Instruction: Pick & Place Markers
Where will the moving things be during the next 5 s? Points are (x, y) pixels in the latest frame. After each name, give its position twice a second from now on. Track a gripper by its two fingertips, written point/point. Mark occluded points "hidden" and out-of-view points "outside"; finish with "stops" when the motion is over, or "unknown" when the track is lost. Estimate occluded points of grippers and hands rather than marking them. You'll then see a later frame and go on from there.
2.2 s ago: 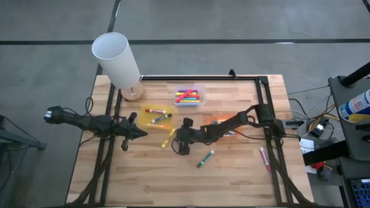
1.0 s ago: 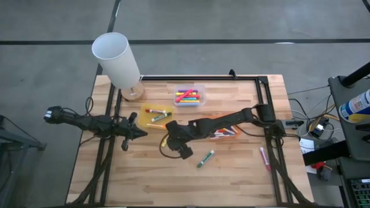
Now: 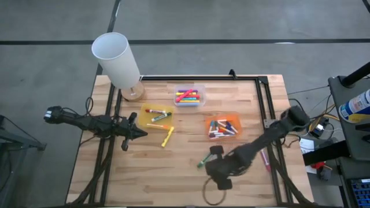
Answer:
yellow marker: (168, 137) (168, 137) (168, 137) (168, 137) (168, 137) (168, 137) (168, 137) (175, 140) (187, 135) (193, 117) (190, 96)
robot's left gripper: (147, 134)/(147, 134) (147, 134)/(147, 134) (145, 127)/(145, 127) (156, 127)/(157, 129) (167, 142)/(172, 146) (167, 143)/(172, 148) (164, 139)/(169, 143) (170, 144)/(171, 145) (186, 147)/(187, 148) (188, 121)/(189, 122) (182, 97)/(184, 99)
robot's right gripper: (212, 170)/(212, 170) (221, 160)/(221, 160) (233, 146)/(233, 146) stops

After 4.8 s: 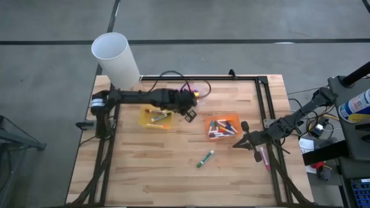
yellow marker: (190, 101) (190, 90) (190, 94) stops
robot's left gripper: (185, 106)/(186, 107) (184, 94)/(185, 96) (183, 93)/(187, 97) (184, 97)/(186, 100) (190, 113)/(190, 113) (175, 126)/(175, 126) (155, 125)/(155, 125) (148, 127)/(148, 127) (146, 131)/(146, 131) stops
robot's right gripper: (233, 147)/(233, 147) (233, 147)/(233, 147) (233, 147)/(233, 147) (233, 147)/(233, 147) (233, 147)/(233, 147) (233, 147)/(233, 147) (233, 147)/(233, 147) (235, 144)/(235, 144) (228, 141)/(228, 141) (233, 156)/(233, 156) (253, 163)/(256, 162)

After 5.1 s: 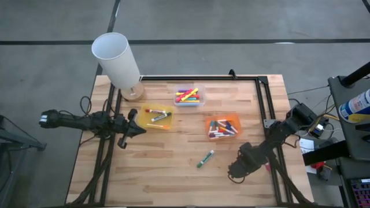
pink-capped white marker: (265, 159) (265, 159) (265, 159) hidden (236, 155) (232, 137) (231, 127) (228, 127) (225, 128) stops
robot's right gripper: (255, 165)/(260, 162) (257, 164)/(265, 162) (260, 160)/(267, 158) (259, 161)/(263, 160) (237, 160)/(238, 159) (227, 135)/(228, 135) (229, 124)/(230, 123) (227, 125)/(233, 121) (205, 142)/(206, 134) (204, 164)/(202, 156) (207, 164)/(206, 161)

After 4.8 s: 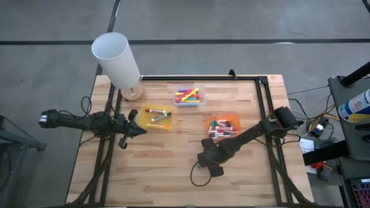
green-capped white marker: (206, 159) (205, 151) (205, 140) (213, 123) (209, 107) (195, 91) (191, 91) (190, 91) (180, 94) (168, 100) (158, 112)
robot's right gripper: (207, 164)/(205, 157) (201, 163)/(201, 161) (205, 139)/(205, 138) (220, 123)/(221, 121) (206, 107)/(206, 105) (192, 92)/(193, 90) (190, 92)/(190, 90) (190, 92)/(190, 90) (185, 93)/(185, 91) (165, 102)/(165, 100) (158, 112)/(159, 108)

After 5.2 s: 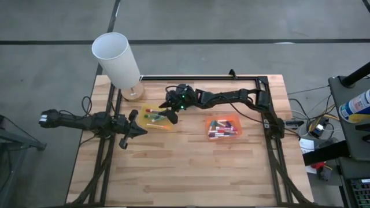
pink-capped white marker: (225, 128) (225, 128) (225, 128) (225, 128) (225, 128) (224, 128) hidden (162, 110) (158, 114) (154, 118) (154, 118)
robot's right gripper: (158, 113)/(159, 107) (193, 124)/(193, 117) (218, 124)/(218, 117) (223, 131)/(223, 125) (225, 131)/(225, 128) (213, 121)/(213, 120) (175, 111)/(175, 110) (158, 113)/(158, 111) (165, 118)/(165, 111) (186, 122)/(186, 122) (214, 120)/(214, 120)

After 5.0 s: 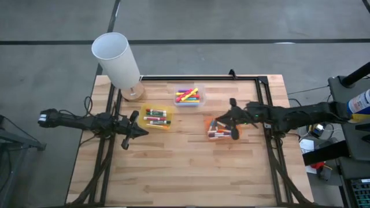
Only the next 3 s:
robot's right gripper: (214, 120)/(214, 120) (225, 122)/(225, 122) (226, 127)/(226, 127) (231, 123)/(231, 123) (233, 121)/(233, 121) stops

